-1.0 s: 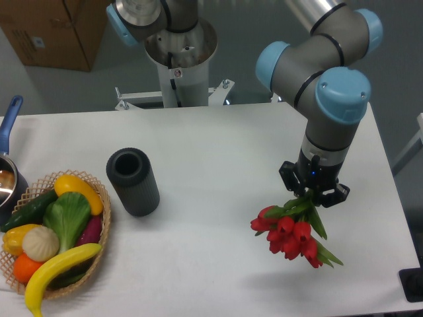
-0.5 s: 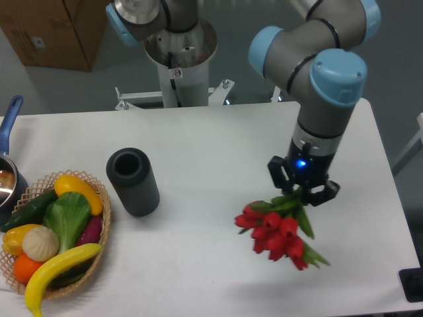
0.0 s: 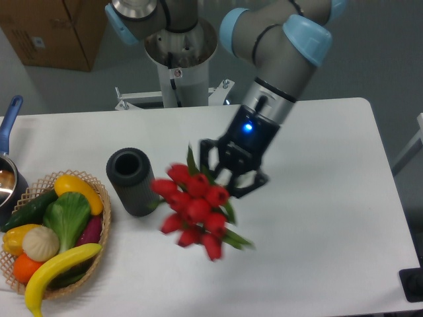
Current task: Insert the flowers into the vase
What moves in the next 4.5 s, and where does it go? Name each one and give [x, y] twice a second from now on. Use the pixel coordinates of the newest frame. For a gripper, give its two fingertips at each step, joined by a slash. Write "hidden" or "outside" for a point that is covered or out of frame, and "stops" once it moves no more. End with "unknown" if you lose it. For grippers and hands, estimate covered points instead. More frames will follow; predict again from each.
bouquet of red tulips: [197, 205] [141, 144] [101, 112] [92, 115] [95, 131] [106, 149] [112, 156] stops
gripper: [211, 201]/[211, 201] [143, 161]/[143, 161] [98, 128]/[98, 128] [97, 138]/[97, 137] [100, 152]/[99, 149] [117, 172]/[110, 160] [135, 175]/[115, 143] [162, 170]/[138, 141] [255, 160]/[220, 141] [312, 164]/[271, 149]

